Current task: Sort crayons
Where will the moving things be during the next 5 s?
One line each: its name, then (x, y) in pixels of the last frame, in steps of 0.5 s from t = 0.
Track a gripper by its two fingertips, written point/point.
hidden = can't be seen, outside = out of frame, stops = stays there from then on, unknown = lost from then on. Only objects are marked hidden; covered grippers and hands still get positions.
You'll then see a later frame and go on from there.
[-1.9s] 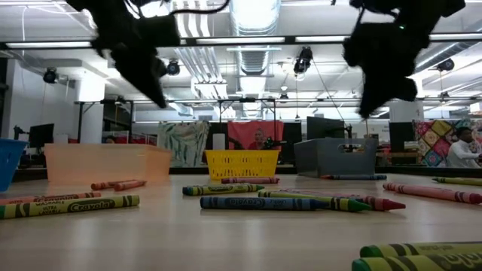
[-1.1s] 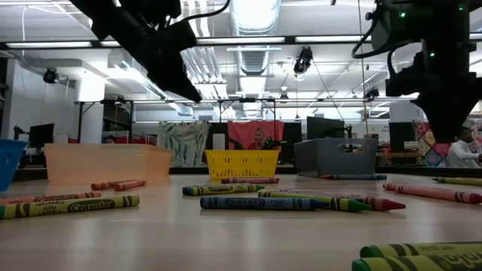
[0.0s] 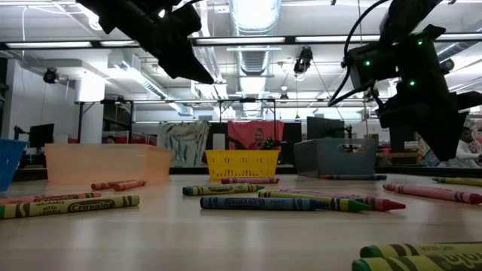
robot's left gripper: (210, 82)/(210, 82) (208, 86)/(208, 86) (208, 86)/(208, 86) (204, 80)/(204, 80) (203, 84)/(203, 84) (203, 84)/(203, 84) (202, 86)/(202, 86) (201, 87)/(201, 87) (201, 87)/(201, 87) (199, 77)/(199, 77) (198, 34)/(198, 34)
robot's right gripper: (449, 158)/(453, 156) (449, 158)/(453, 156) (436, 159)/(440, 158) (470, 152)/(475, 151) (448, 158)/(452, 158) (446, 160)/(459, 158) (457, 173)/(471, 168) (465, 183)/(475, 179) (464, 183)/(464, 183) (424, 158)/(424, 158) (341, 88)/(341, 88)

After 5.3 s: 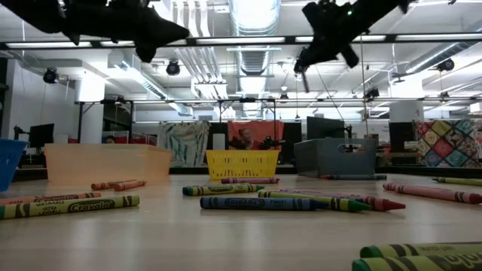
red crayon: (304, 78) (280, 86) (266, 87) (279, 96) (280, 97) (270, 93) (251, 95) (247, 96) (257, 107) (249, 113) (250, 134)
robot's left gripper: (187, 32)/(187, 32) (183, 32)/(183, 32) (185, 28)/(185, 28) (179, 36)/(179, 36) (199, 28)/(199, 28) (198, 44)/(198, 44) (199, 60)/(199, 60) (199, 66)/(199, 66) stops
robot's right gripper: (300, 65)/(300, 65) (273, 80)/(273, 80) (264, 74)/(264, 74) (276, 85)/(276, 85) (277, 84)/(277, 84) (272, 79)/(272, 79) (250, 84)/(250, 84) (243, 80)/(243, 80) (256, 98)/(256, 98) (245, 101)/(245, 101) (245, 124)/(245, 124)

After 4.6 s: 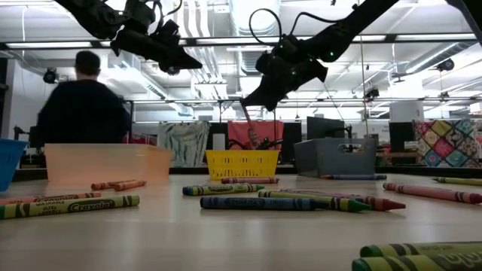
red crayon: (247, 114) (251, 139) (252, 139) hidden hidden hidden hidden hidden hidden hidden hidden
yellow-green crayon: (462, 181) (462, 181) (462, 181) (462, 181) (462, 181) (462, 181) (462, 181) (462, 181) (455, 180) (448, 178) (424, 168)
robot's left gripper: (201, 66)/(201, 66) (201, 65)/(201, 65) (201, 65)/(201, 65) (203, 63)/(203, 63) (217, 52)/(217, 52) (231, 34)/(231, 34) (232, 25)/(232, 25) stops
robot's right gripper: (244, 102)/(244, 102) (246, 126)/(246, 126) (246, 127)/(246, 127) (249, 119)/(249, 120) (271, 87)/(272, 91) (360, 112)/(361, 114) (435, 134)/(438, 133) (440, 168)/(449, 162) (441, 181)/(447, 176) (433, 183)/(435, 182) (404, 170)/(404, 170)

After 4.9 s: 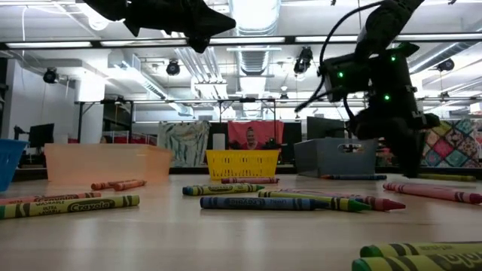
yellow-green crayon: (441, 177) (356, 134) (307, 111) hidden hidden hidden hidden hidden hidden hidden hidden
robot's right gripper: (412, 175)/(413, 175) (339, 133)/(339, 133) (298, 107)/(298, 107) (323, 146)/(324, 146) (321, 148)/(326, 147) (325, 105)/(331, 106) (441, 122)/(441, 122) outside outside outside outside

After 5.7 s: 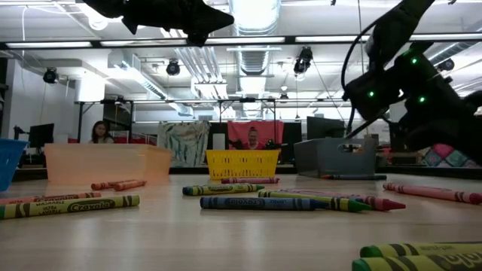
dark pink crayon: hidden hidden hidden hidden hidden hidden (307, 79) (260, 59) (240, 65) (243, 102) (252, 139)
robot's left gripper: (231, 20)/(231, 20) (232, 18)/(232, 18) (232, 17)/(232, 17) (232, 18)/(232, 18) (231, 19)/(231, 19) (231, 20)/(231, 20) (232, 14)/(232, 14) (224, 27)/(224, 27) (225, 54)/(224, 52) (217, 56)/(216, 51) (210, 64)/(211, 62)
robot's right gripper: outside outside outside outside outside (413, 143)/(413, 143) (297, 45)/(297, 45) (260, 46)/(260, 46) (245, 57)/(245, 57) (246, 95)/(246, 95) (255, 135)/(255, 135)

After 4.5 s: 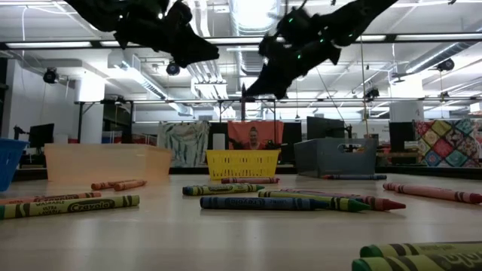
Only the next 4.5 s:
dark pink crayon: (243, 102) (252, 139) (252, 147) hidden hidden hidden hidden hidden hidden hidden
robot's left gripper: (217, 56)/(216, 51) (210, 64)/(211, 62) (208, 66)/(209, 64) (207, 68)/(209, 64) (200, 81)/(203, 74) (186, 88)/(190, 77) (182, 81)/(182, 70) (203, 83)/(203, 75) (205, 92)/(204, 84) (208, 82)/(204, 71)
robot's right gripper: (246, 95)/(246, 95) (255, 135)/(255, 135) (252, 139)/(252, 140) (246, 131)/(247, 132) (255, 114)/(255, 116) (266, 109)/(266, 111) (280, 109)/(279, 112) (316, 100)/(316, 107) (371, 107)/(376, 114) (405, 115)/(411, 122)

